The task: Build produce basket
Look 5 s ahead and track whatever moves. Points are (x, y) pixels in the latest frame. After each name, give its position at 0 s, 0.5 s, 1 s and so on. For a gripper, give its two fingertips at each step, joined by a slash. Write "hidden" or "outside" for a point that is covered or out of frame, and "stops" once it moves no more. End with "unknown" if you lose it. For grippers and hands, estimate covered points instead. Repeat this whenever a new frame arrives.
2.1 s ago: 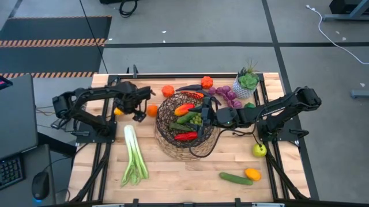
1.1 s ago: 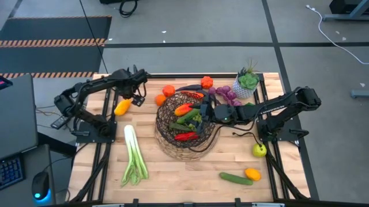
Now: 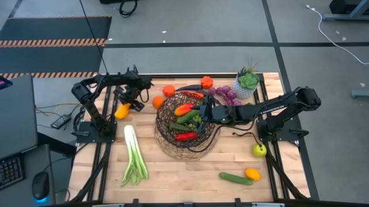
long yellow mango: (123, 111) (129, 103) (155, 100) (170, 104) (171, 109) (171, 112) stops
robot's left gripper: (123, 106)/(128, 109) (126, 97)/(131, 101) (159, 91)/(163, 96) (170, 100)/(175, 108) (160, 92)/(168, 101) (143, 82)/(152, 88) (130, 104)/(139, 108) (124, 124)/(135, 129) (126, 138)/(138, 140) (128, 143)/(139, 143) (129, 142)/(138, 142)
robot's right gripper: (187, 121)/(190, 109) (187, 119)/(191, 107) (190, 114)/(194, 103) (194, 110)/(199, 100) (194, 111)/(199, 100) (194, 112)/(199, 101) (194, 112)/(199, 102) (194, 113)/(199, 102) (193, 118)/(197, 106) (195, 128)/(197, 116) (196, 131)/(198, 118)

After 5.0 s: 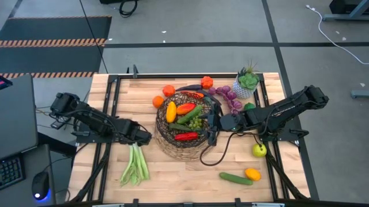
celery bunch: (134, 156) (135, 149) (143, 140) (157, 132) (170, 124) stops
robot's left gripper: (129, 142)/(138, 142) (135, 136)/(136, 136) (141, 122)/(142, 123) (159, 107)/(161, 108) (171, 109)/(175, 111) (172, 99)/(180, 105) (160, 100)/(166, 107) (153, 106)/(159, 112) (157, 119)/(161, 125) (157, 126)/(161, 132) (154, 122)/(157, 128)
robot's right gripper: (196, 131)/(198, 118) (198, 136)/(199, 123) (199, 138)/(201, 125) (206, 131)/(209, 119) (208, 130)/(211, 118) (208, 130)/(211, 118) (207, 130)/(210, 119) (214, 128)/(219, 118) (224, 144)/(227, 135) (230, 166)/(231, 156) (233, 181)/(234, 170)

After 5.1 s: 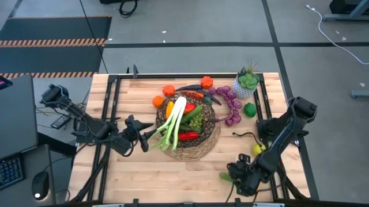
green cucumber: (236, 179) (232, 172) (227, 165) (223, 159) (209, 141) (203, 137) (199, 130) (194, 120) (194, 124) stops
robot's left gripper: (154, 124)/(157, 130) (152, 131)/(156, 136) (154, 133)/(157, 138) (154, 122)/(158, 128) (154, 124)/(158, 129) (165, 141)/(165, 145) (160, 119)/(160, 119) (154, 117)/(154, 117) (157, 114)/(157, 115) (156, 116)/(156, 116) (157, 113)/(157, 115)
robot's right gripper: (235, 183)/(236, 172) (235, 186)/(236, 175) (234, 177)/(234, 171) (223, 160)/(223, 154) (209, 144)/(209, 138) (203, 142)/(203, 136) (196, 132)/(197, 127) (192, 124)/(195, 116) (202, 138)/(206, 129) (226, 157)/(232, 149) (243, 169)/(254, 163)

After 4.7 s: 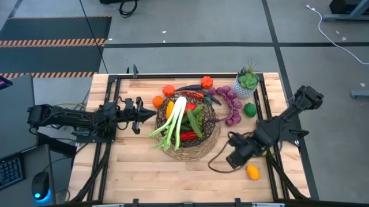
small yellow-orange fruit: (253, 172) (253, 172) hidden hidden hidden hidden hidden (203, 123) stops
robot's left gripper: (156, 113)/(156, 113) (156, 111)/(156, 115) (157, 111)/(156, 116) (157, 114)/(157, 119) (157, 114)/(157, 119) (157, 114)/(157, 118) (157, 119)/(156, 124) (157, 122)/(156, 126) stops
robot's right gripper: (234, 163)/(243, 156) (247, 173)/(257, 167) (250, 179)/(260, 172) (251, 173)/(261, 167) (250, 174)/(257, 169) (225, 148)/(232, 142) (207, 124)/(212, 117) (206, 125)/(213, 114) (228, 141)/(236, 130) (241, 151)/(251, 141) (245, 154)/(257, 145)

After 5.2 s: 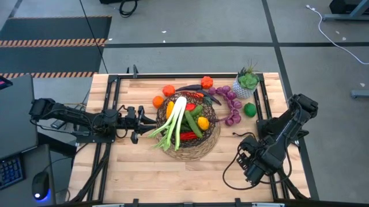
robot's right gripper: (245, 154)/(257, 145) (245, 154)/(256, 145) (243, 156)/(255, 147) (241, 157)/(253, 148) (244, 158)/(255, 150) (250, 159)/(262, 153) (256, 156)/(269, 150) (255, 156)/(267, 150) (255, 153)/(268, 148) stops

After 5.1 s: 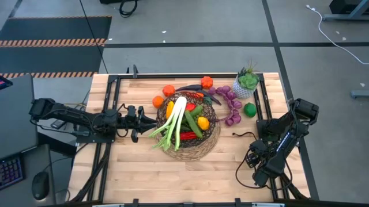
yellow-green pear: hidden hidden hidden (242, 148) (224, 141) (208, 136) (196, 133) (192, 134) (186, 137) (175, 134) (175, 134)
robot's right gripper: (255, 153)/(265, 148) (253, 157)/(262, 151) (250, 158)/(260, 153) (240, 153)/(250, 147) (224, 144)/(232, 136) (205, 143)/(212, 133) (197, 140)/(203, 129) (194, 137)/(200, 126) (191, 139)/(199, 125) (222, 117)/(234, 107) (240, 113)/(251, 106)

